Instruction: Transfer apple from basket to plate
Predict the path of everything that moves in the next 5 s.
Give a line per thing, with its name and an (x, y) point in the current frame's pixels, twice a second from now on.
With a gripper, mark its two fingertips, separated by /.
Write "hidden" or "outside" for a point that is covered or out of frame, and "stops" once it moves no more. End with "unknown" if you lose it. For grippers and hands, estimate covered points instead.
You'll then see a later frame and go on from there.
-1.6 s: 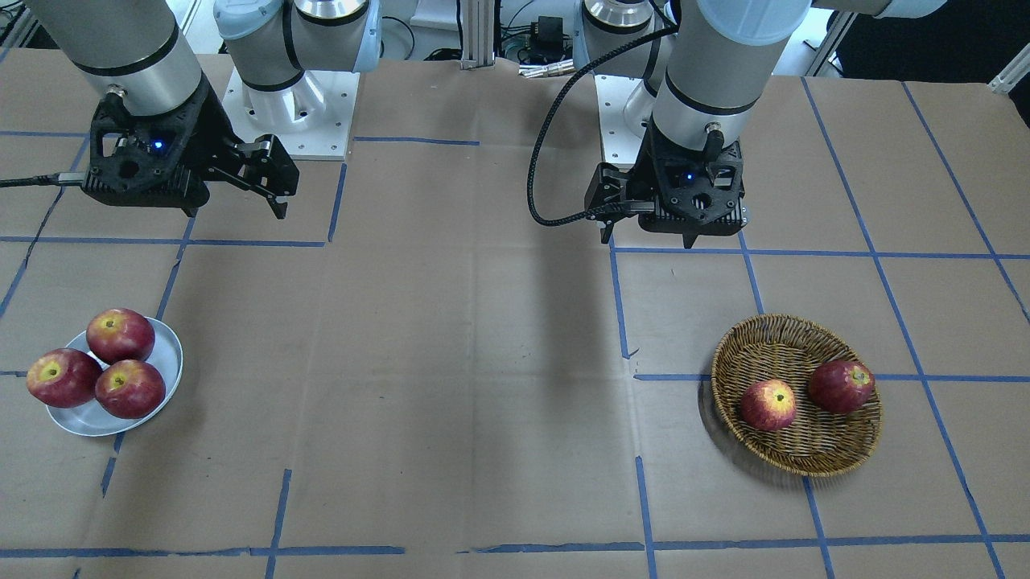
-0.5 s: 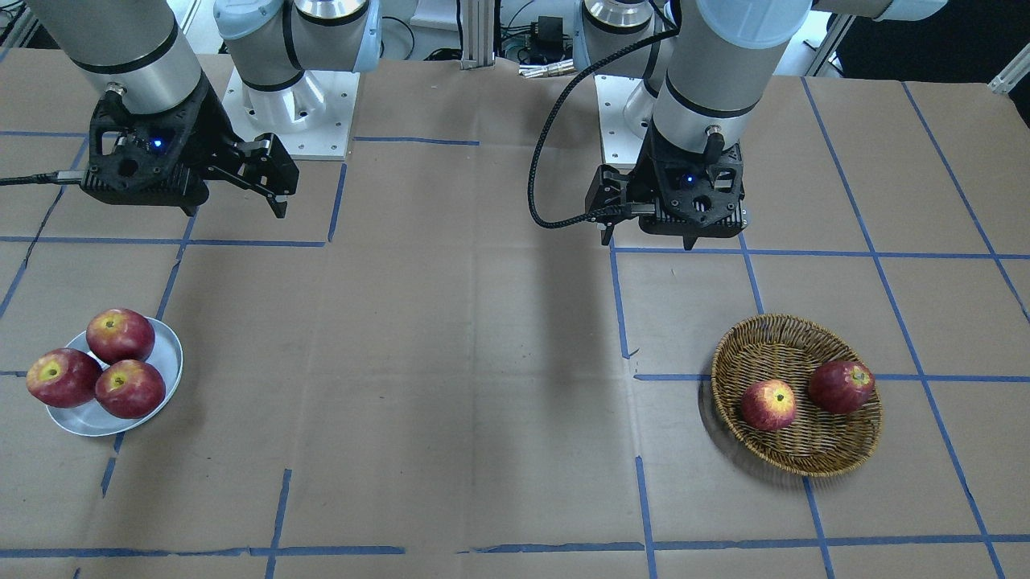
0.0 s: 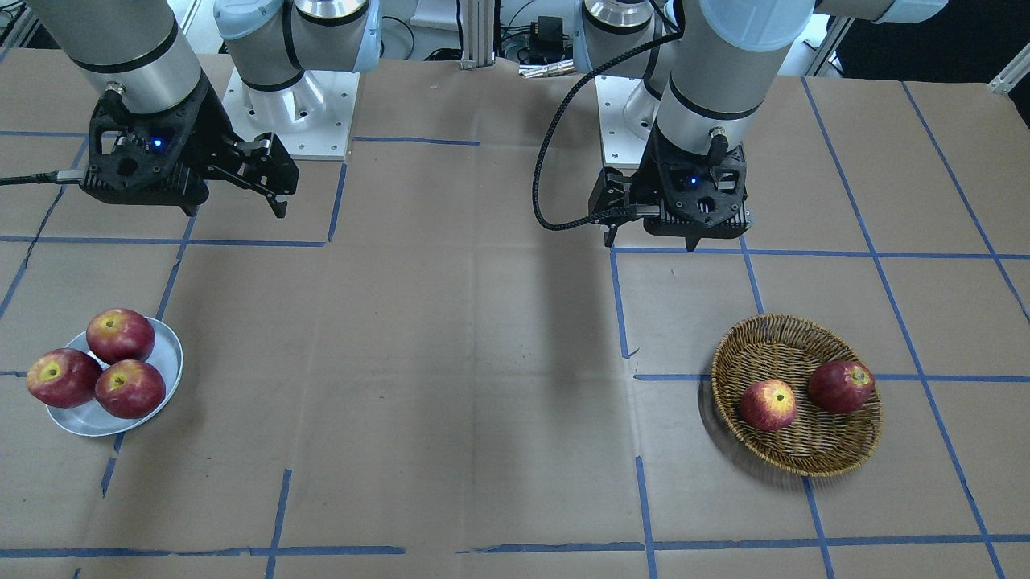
red-yellow apple: (769, 404) (769, 404) (769, 404) (769, 404) (769, 404) (769, 404) (769, 404) (769, 404) (774, 410) (753, 411) (659, 390)
robot's left gripper: (685, 246)/(611, 241) (688, 248)/(615, 243) (754, 287)/(683, 281) (798, 353)/(731, 348) (809, 390)/(748, 386) (806, 409)/(744, 397) (793, 414)/(735, 394) (788, 420)/(736, 397) (782, 423)/(745, 403) (800, 428)/(764, 411) (755, 415)/(715, 404)

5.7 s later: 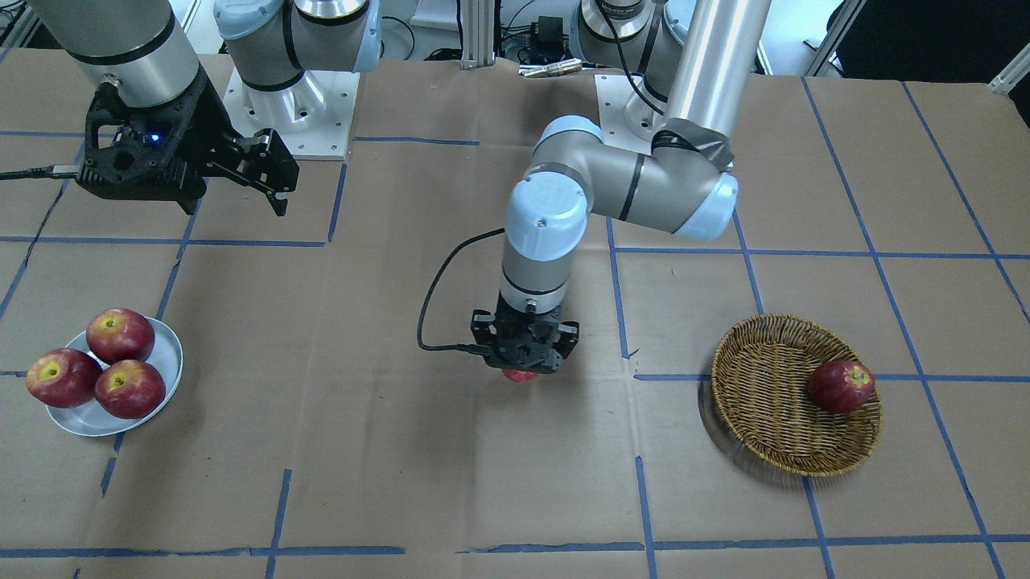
red-yellow apple: (521, 359) (474, 360) (468, 363) stops
robot's left gripper: (543, 364)/(507, 359) (489, 361)/(454, 358) (487, 369)/(450, 366) (494, 370)/(441, 365) (558, 365)/(490, 360) (679, 300)/(603, 294) (721, 206)/(644, 203) (738, 177)/(658, 176) (733, 170)/(655, 169) stops
robot's right gripper: (280, 209)/(198, 208) (280, 209)/(199, 208) (281, 209)/(199, 208) (281, 209)/(199, 208) (281, 210)/(200, 208) (281, 213)/(199, 211) (347, 235)/(268, 232) (455, 281)/(380, 276) (488, 338)/(422, 334) (490, 368)/(430, 364) (487, 364)/(430, 361)

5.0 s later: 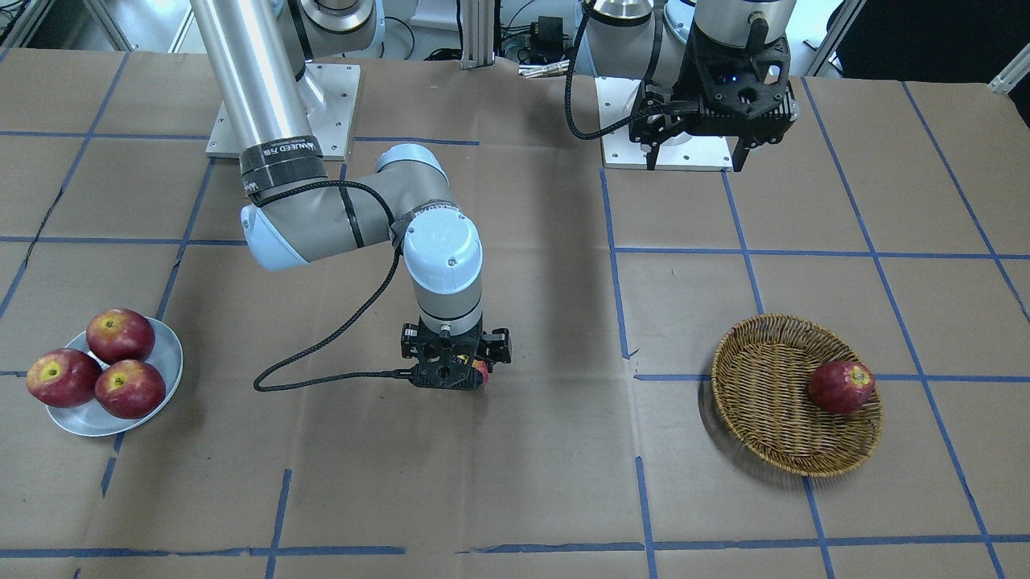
red-yellow apple: (467, 365) (469, 370) (390, 356) (264, 332) (139, 308) (106, 322) (83, 341) (73, 350) (78, 350) stops
robot's right gripper: (487, 364)/(431, 361) (488, 364)/(448, 361) (479, 367)/(442, 365) (349, 335)/(306, 332) (170, 302)/(126, 301) (89, 316)/(46, 316) (86, 346)/(45, 347) (103, 347)/(63, 348) (94, 338)/(22, 341) (80, 281)/outside (197, 216)/(112, 217)

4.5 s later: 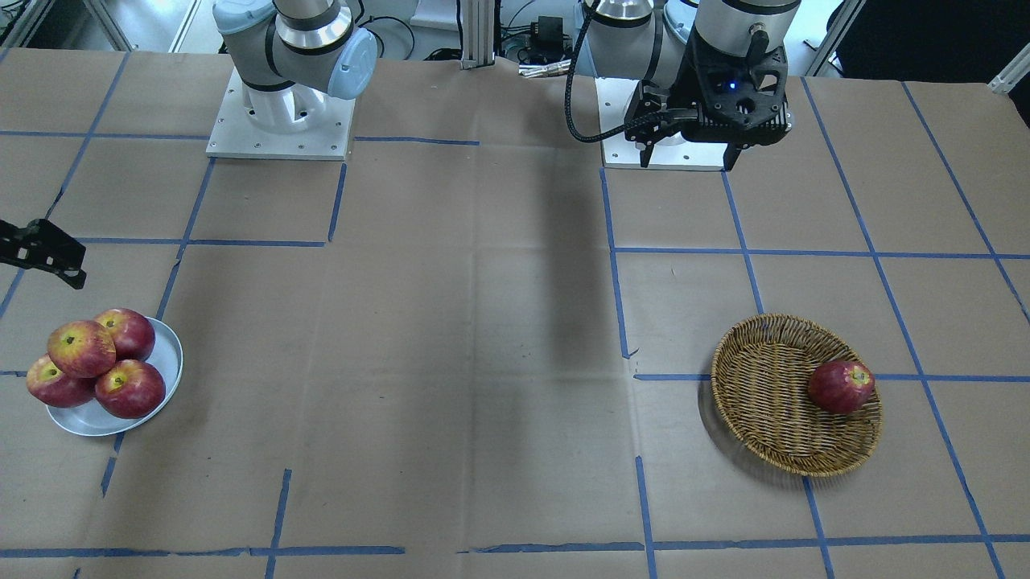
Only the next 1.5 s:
robot's right gripper: (80, 281)/outside (197, 216)/(112, 217) (268, 198)/(186, 201) (273, 195)/(191, 199)

